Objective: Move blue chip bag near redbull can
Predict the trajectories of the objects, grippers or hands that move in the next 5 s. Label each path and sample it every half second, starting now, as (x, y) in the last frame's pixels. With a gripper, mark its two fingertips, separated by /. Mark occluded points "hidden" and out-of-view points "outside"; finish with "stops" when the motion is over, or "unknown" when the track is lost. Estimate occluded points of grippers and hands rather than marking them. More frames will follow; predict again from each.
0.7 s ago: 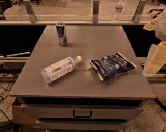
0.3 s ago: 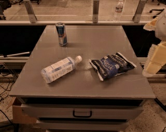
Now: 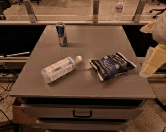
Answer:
blue chip bag: (112, 66) (112, 66) (112, 66) (112, 66) (110, 67) (110, 66) (112, 61) (114, 54) (114, 51) (114, 48) (112, 41)
robot gripper: (141, 30)/(142, 76) (133, 38)/(137, 78) (127, 44)/(132, 80) (122, 48)/(126, 79) (117, 54)/(120, 75) (114, 57)/(116, 70) (117, 51)/(118, 62) (120, 45)/(120, 55) (121, 41)/(122, 51) (120, 39)/(121, 49) (118, 31)/(119, 41)

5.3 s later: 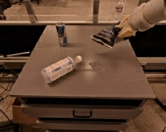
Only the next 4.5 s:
blue chip bag: (111, 36) (104, 32) (96, 31) (89, 33) (81, 35) (76, 36) (73, 38) (70, 39) (69, 39) (69, 39)
robot gripper: (116, 26)/(117, 36) (110, 23)/(111, 32) (102, 23)/(102, 32) (93, 25)/(94, 34) (86, 27)/(87, 36) (81, 29)/(83, 37) (78, 30)/(79, 38) (76, 30)/(77, 40) (75, 24)/(77, 47) (79, 19)/(81, 49)

